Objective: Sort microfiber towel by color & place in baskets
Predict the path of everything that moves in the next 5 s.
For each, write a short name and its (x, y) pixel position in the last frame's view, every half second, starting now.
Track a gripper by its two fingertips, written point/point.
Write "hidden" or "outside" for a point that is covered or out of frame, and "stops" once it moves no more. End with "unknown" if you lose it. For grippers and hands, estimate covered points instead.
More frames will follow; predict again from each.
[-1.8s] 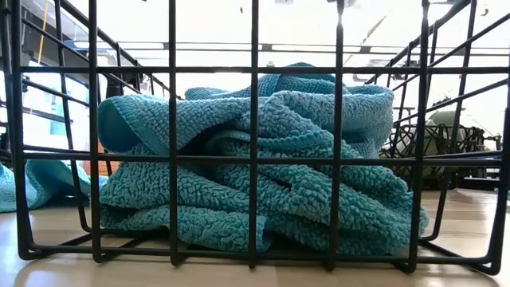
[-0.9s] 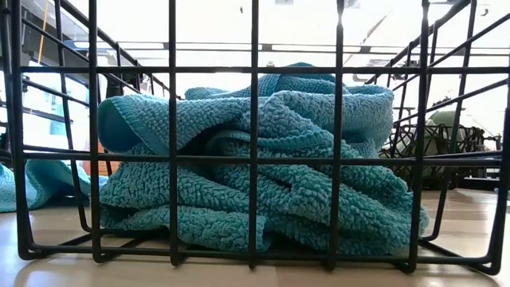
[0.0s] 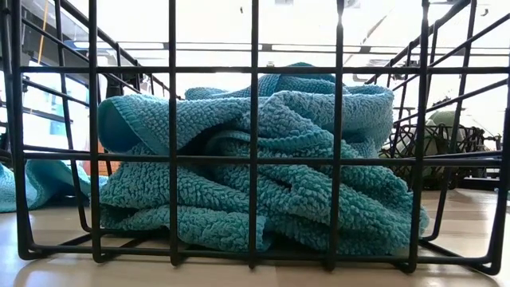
green towel: hidden hidden hidden hidden (474, 8) (422, 30) (295, 22) (289, 22) (282, 22) (287, 22) (304, 21)

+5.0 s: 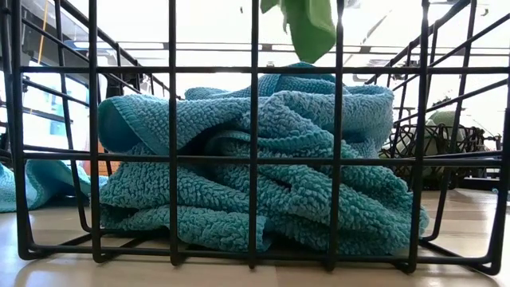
green towel: (304, 21) (352, 62) (375, 117) (390, 142) (394, 145) stops
robot's right gripper: outside (349, 25)/(349, 25) (377, 115)/(377, 115) (394, 146)/(394, 146) (398, 178)/(401, 178) (384, 135)/(394, 136) (365, 87)/(376, 91) outside/(360, 19) outside outside outside

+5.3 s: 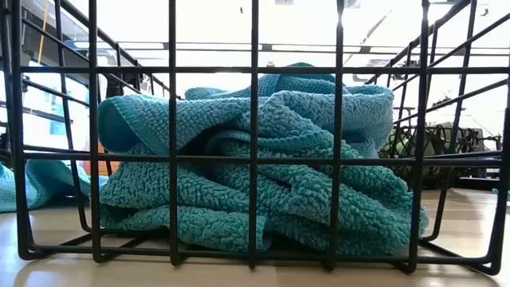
blue towel: (44, 183) (44, 183) (44, 183) (44, 183) (47, 145) (96, 70) (163, 44) hidden hidden (227, 7) (270, 37)
robot's left gripper: outside (23, 35)/outside (63, 143)/(32, 140) (66, 176)/(38, 179) (46, 148)/(45, 148) outside outside outside outside outside outside

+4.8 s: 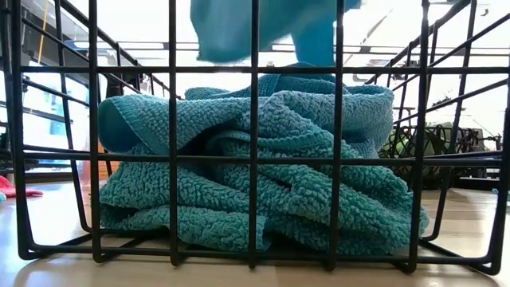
blue towel: (267, 24) (276, 56) (280, 64) (280, 65) (280, 66) (276, 75) stops
robot's left gripper: outside outside (263, 29)/(263, 28) (242, 45)/(233, 22) outside (287, 74)/(287, 74) (280, 100)/(280, 100) outside outside outside outside
robot's right gripper: outside outside outside outside outside outside outside outside outside/(503, 6) outside outside

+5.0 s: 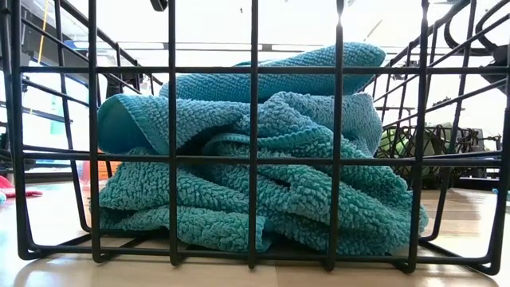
blue towel: (275, 77) (275, 77) (275, 77) (275, 77) (275, 77) (275, 77) (275, 77) (275, 79) (278, 90) (280, 99) (280, 96)
teal towel: hidden hidden hidden hidden (262, 2) (264, 7) hidden (212, 26) (215, 64) (209, 62) (214, 64)
robot's right gripper: outside outside outside outside outside outside outside outside (296, 79)/(296, 79) (297, 121)/(296, 123) (312, 41)/(291, 65)

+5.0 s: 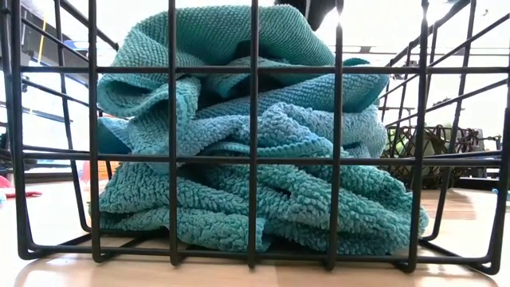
green towel: hidden hidden hidden hidden hidden hidden (492, 91) (490, 94) (383, 53) (296, 20) (296, 20)
light blue towel: (504, 194) (504, 194) (504, 194) (504, 194) (504, 194) (504, 194) (494, 202) (488, 206) stops
robot's right gripper: (312, 41)/(291, 65) outside/(328, 26) outside outside outside outside outside outside outside outside outside

